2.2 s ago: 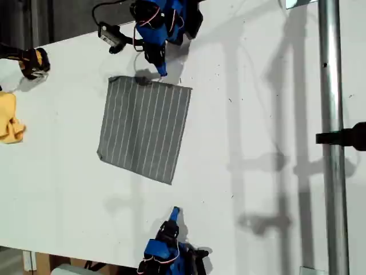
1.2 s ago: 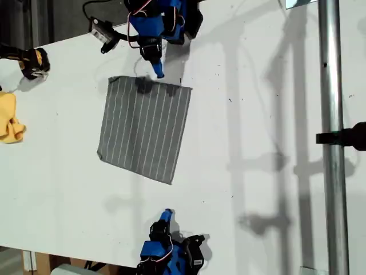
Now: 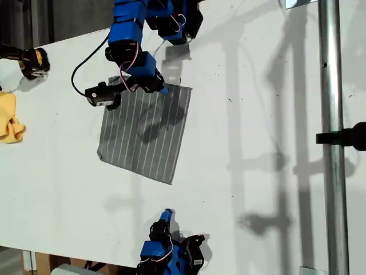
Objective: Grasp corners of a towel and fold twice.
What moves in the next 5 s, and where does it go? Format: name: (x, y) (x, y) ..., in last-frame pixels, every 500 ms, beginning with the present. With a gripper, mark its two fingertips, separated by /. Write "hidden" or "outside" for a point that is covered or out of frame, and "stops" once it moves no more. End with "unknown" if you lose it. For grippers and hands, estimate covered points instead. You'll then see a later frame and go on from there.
robot's left gripper: (169, 207)/(169, 207) (169, 207)/(169, 207) (169, 207)/(169, 207) (169, 207)/(169, 207) (169, 207)/(169, 207) (169, 207)/(169, 207) (169, 207)/(169, 207) (168, 207)/(168, 207) (160, 204)/(160, 205) (154, 186)/(154, 186) (154, 179)/(147, 190)
robot's right gripper: (161, 88)/(161, 88) (162, 85)/(172, 103) (170, 80)/(178, 98) (173, 82)/(179, 99) (176, 85)/(184, 101) (177, 84)/(183, 98) (175, 86)/(175, 87) (175, 88)/(175, 88) (175, 91)/(176, 91) stops

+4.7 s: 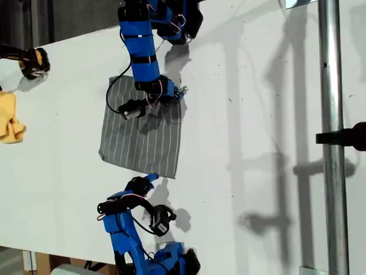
grey striped towel: (142, 126) (142, 126) (142, 126) (142, 126) (142, 126) (142, 127) (144, 129) (146, 130) (138, 129) (132, 126) (124, 122)
robot's left gripper: (154, 180)/(151, 185) (155, 180)/(146, 191) (158, 180)/(148, 191) (169, 175)/(160, 185) (167, 173)/(158, 182) (166, 172)/(163, 176) (169, 175)/(168, 175) (169, 180)/(169, 180) (142, 173)/(142, 173) (119, 167)/(119, 167) (110, 160)/(110, 160)
robot's right gripper: (177, 92)/(177, 92) (177, 92)/(177, 92) (177, 92)/(177, 92) (177, 92)/(177, 92) (177, 92)/(177, 92) (177, 92)/(177, 92) (176, 95)/(176, 95) (180, 99)/(181, 99) (150, 94)/(150, 94) (122, 83)/(122, 83) (107, 73)/(107, 73)

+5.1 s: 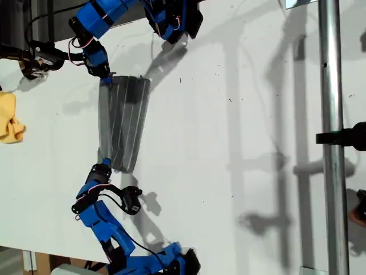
grey striped towel: (123, 121) (127, 123) (129, 125) (130, 124) (130, 123) (130, 123) (130, 123) (130, 123) (130, 123) (130, 125) (129, 127)
robot's left gripper: (110, 160)/(110, 160) (119, 161)/(119, 161) (128, 170)/(127, 174) (126, 176)/(124, 186) (111, 183)/(109, 194) (139, 202)/(138, 207) (160, 204)/(159, 206) (165, 203)/(165, 205) stops
robot's right gripper: (106, 73)/(106, 73) (124, 73)/(124, 73) (143, 69)/(143, 70) (141, 76)/(142, 88) (125, 67)/(124, 79) (146, 67)/(142, 76) (153, 66)/(147, 78) (145, 61)/(137, 76) (143, 69)/(137, 84) (144, 77)/(139, 91) (143, 83)/(140, 93)

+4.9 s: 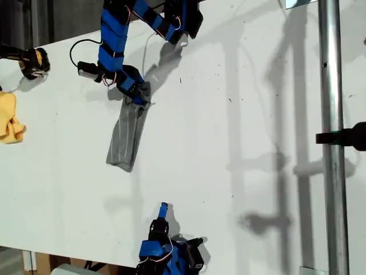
grey striped towel: (129, 127) (131, 125) (131, 125) (131, 126) (133, 119) (135, 103) (137, 94) (140, 100) (139, 105) stops
robot's right gripper: (143, 85)/(140, 94) (140, 70)/(136, 85) (146, 69)/(142, 87) (144, 78)/(142, 90) (142, 81)/(142, 82) (141, 60)/(141, 60) (132, 57)/(132, 58) (134, 83)/(134, 83) (135, 104)/(134, 106) (113, 115)/(108, 135) (130, 75)/(130, 75)

